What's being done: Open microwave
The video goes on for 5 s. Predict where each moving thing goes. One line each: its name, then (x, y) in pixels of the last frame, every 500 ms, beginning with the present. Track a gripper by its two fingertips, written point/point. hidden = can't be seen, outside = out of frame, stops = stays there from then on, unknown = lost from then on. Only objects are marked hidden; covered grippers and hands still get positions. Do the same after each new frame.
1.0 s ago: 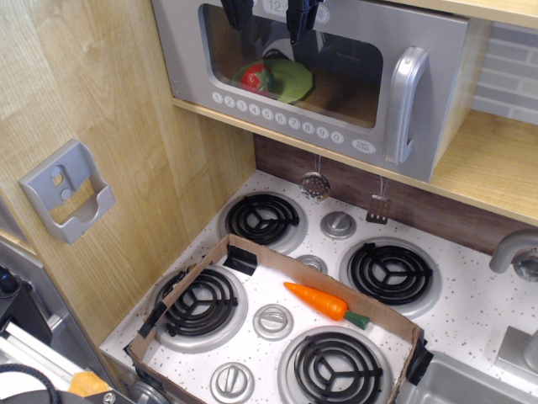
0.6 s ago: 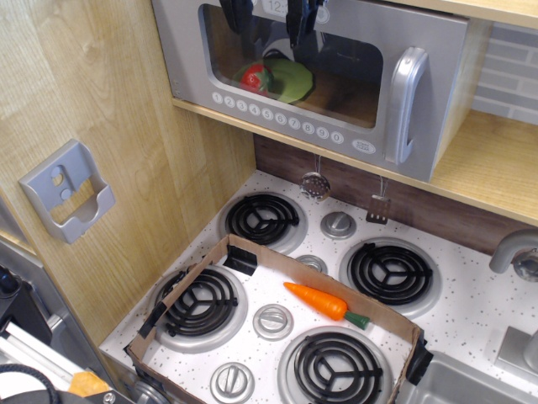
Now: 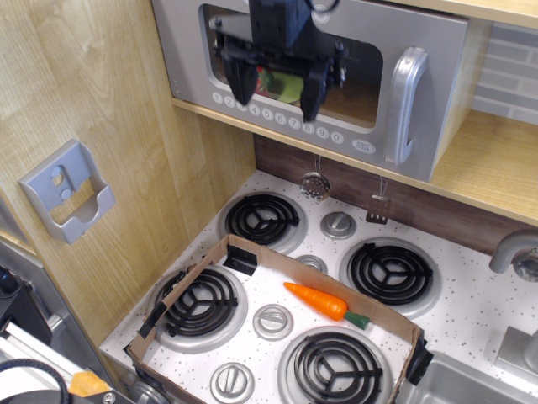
grey microwave door: (304, 70) (304, 70) (304, 70) (304, 70) (304, 70) (299, 76) (284, 88) (272, 97) (269, 99) (252, 107) (235, 115)
black robot gripper: (244, 104)/(308, 120) (277, 139)/(345, 157) (329, 138)/(394, 157) (366, 127)/(431, 146) (376, 126)/(408, 135) (362, 140)/(393, 149) (318, 186)/(362, 196) (369, 260)/(448, 259) (455, 247)/(536, 256) (397, 233)/(472, 244) (340, 219)/(407, 233)

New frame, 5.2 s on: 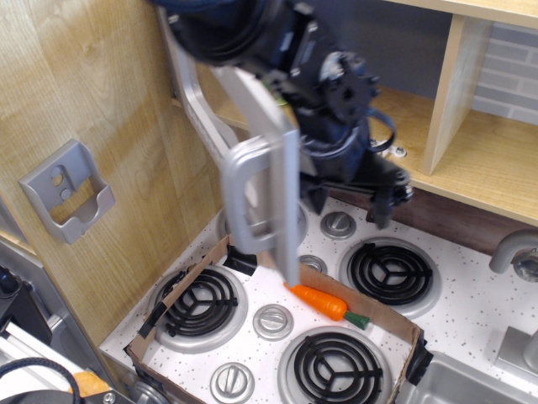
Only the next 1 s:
grey microwave door: (228, 119) (179, 130) (151, 136)
black robot gripper: (317, 213)/(381, 228) (252, 218)/(313, 238) (215, 210)/(273, 233)

